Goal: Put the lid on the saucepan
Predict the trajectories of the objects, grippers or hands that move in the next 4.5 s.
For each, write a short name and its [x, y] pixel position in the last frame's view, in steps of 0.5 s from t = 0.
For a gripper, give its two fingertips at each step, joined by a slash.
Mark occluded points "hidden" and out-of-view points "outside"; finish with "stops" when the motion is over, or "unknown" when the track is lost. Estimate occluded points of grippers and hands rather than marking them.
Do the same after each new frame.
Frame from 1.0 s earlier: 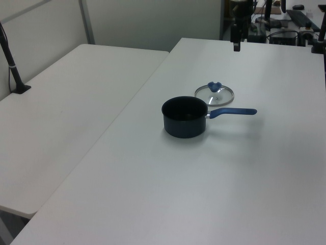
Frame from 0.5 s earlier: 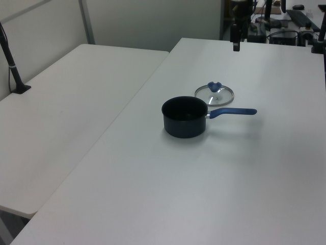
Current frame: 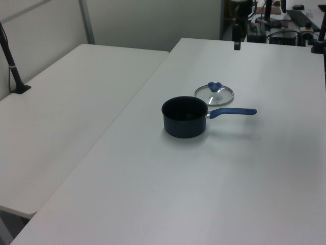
glass lid with blue knob: [214, 94] [214, 94] [214, 94] [214, 94] [212, 92] [200, 78] [190, 92] [185, 102] [185, 105] [186, 107]
robot gripper: [237, 50]/[242, 41] [226, 70]/[227, 61] [217, 86]/[219, 76] [214, 93]/[215, 85] [211, 90]/[213, 85] [199, 76]/[202, 71] [190, 91]/[193, 85] [183, 100]/[187, 94] [181, 103]/[186, 93] [190, 91]/[196, 78]

